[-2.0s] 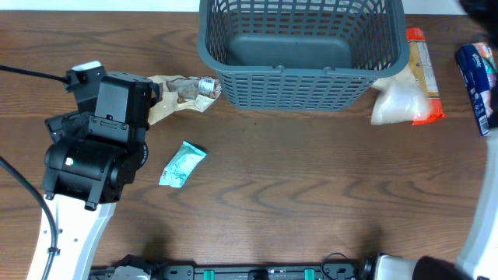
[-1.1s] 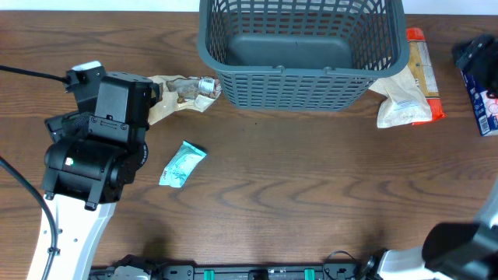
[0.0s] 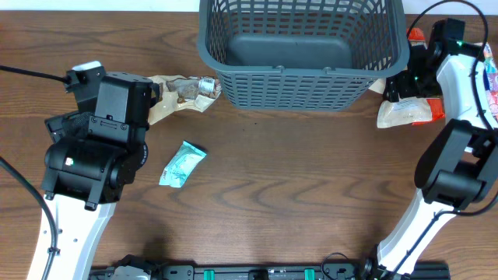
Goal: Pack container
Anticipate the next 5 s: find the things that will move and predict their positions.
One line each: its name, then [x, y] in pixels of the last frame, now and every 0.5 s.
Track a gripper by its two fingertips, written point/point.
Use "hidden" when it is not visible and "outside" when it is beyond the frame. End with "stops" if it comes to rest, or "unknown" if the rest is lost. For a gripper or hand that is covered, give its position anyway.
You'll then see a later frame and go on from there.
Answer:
plain beige pouch: [402, 96] [402, 96] [400, 92] [420, 54] [443, 7] [393, 10] [333, 19] [322, 36] [316, 58] [314, 65] [314, 65]
robot's right gripper: [387, 97]/[417, 92] [380, 107]/[409, 102] [389, 101]/[398, 100] [406, 66]/[417, 66] outside outside [323, 23]/[334, 20] [314, 33]/[334, 28] [306, 19]/[339, 11] outside [457, 23]/outside

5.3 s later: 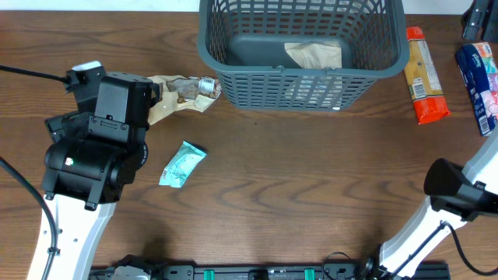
orange spaghetti packet: [425, 75] [425, 75] [425, 75] [425, 75] [425, 75] [425, 74] [428, 65] [450, 30] [429, 8] [339, 16] [305, 26]
robot's right gripper: [470, 18]/outside [442, 44]/[484, 44] [414, 62]/[449, 56] [410, 78]/[443, 74] [411, 87]/[443, 85] [418, 88]/[425, 88] [425, 84]/[427, 84] outside outside [320, 17]/[322, 16] [304, 38]/[305, 37]

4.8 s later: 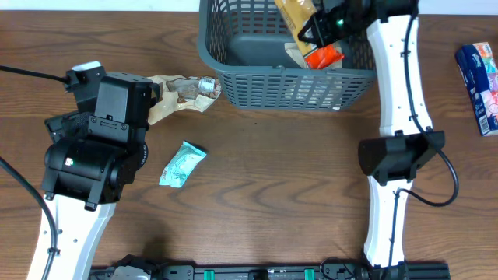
plain beige pouch: [314, 65] [314, 65] [314, 61] [314, 57] stops
orange spaghetti packet: [306, 26] [302, 26] [298, 38] [294, 50] [292, 58] stops
robot's right gripper: [304, 36]/[305, 35] [303, 44]/[311, 40] [300, 41]/[319, 33] outside outside outside [493, 93]/outside outside [479, 104]/outside [465, 104]/[493, 108] [471, 103]/[475, 106]

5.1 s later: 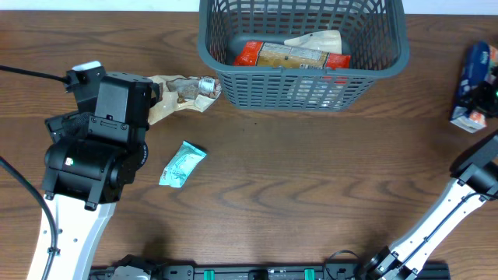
blue tissue multipack: [475, 86] [486, 12] [409, 5] [336, 20] [312, 26] [316, 23] [319, 19] [321, 17] [320, 19] [317, 22] [308, 27]
robot's right gripper: [462, 101]/[466, 103] outside outside [310, 17]/[316, 14] [307, 44]/[311, 39] [319, 30]/[324, 25] [318, 27]/[324, 22] [317, 27]/[325, 21] [317, 28]/[325, 21] [314, 33]/[322, 27] [306, 42]/[323, 29]

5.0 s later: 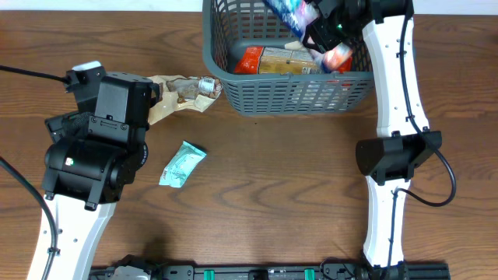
blue tissue multipack: [308, 27] [259, 56] stops
robot's left gripper: [67, 117]/[121, 100] [67, 117]/[121, 100] [67, 117]/[121, 100] [67, 117]/[121, 100] [67, 117]/[121, 100] [83, 113]/[135, 98] [81, 81]/[129, 61] [71, 104]/[100, 72] [119, 111]/[107, 71] [127, 126]/[107, 98] [127, 136]/[109, 113]
robot's right gripper: [306, 42]/[323, 29] [300, 35]/[328, 14] outside outside outside [451, 56]/[490, 82] [445, 53]/[483, 80] stops

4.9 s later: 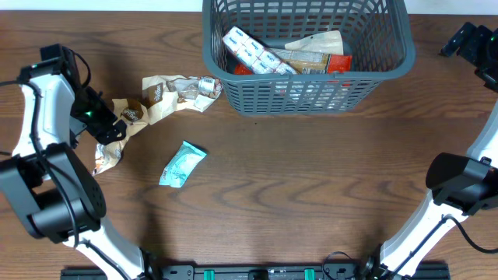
cream and brown snack bag: [119, 134] [119, 134] [119, 134] [120, 137] [121, 139] [166, 66] [225, 21] [247, 29] [258, 41] [259, 52] [254, 61]
robot's left gripper: [124, 133]/[105, 110] [130, 144]/[113, 123] [131, 151]/[116, 132] [124, 144]/[124, 143] [123, 143]/[123, 142] [128, 29]/[128, 28] outside outside [260, 7]/[261, 7] [253, 17]/[267, 14] [248, 5]/[275, 2]

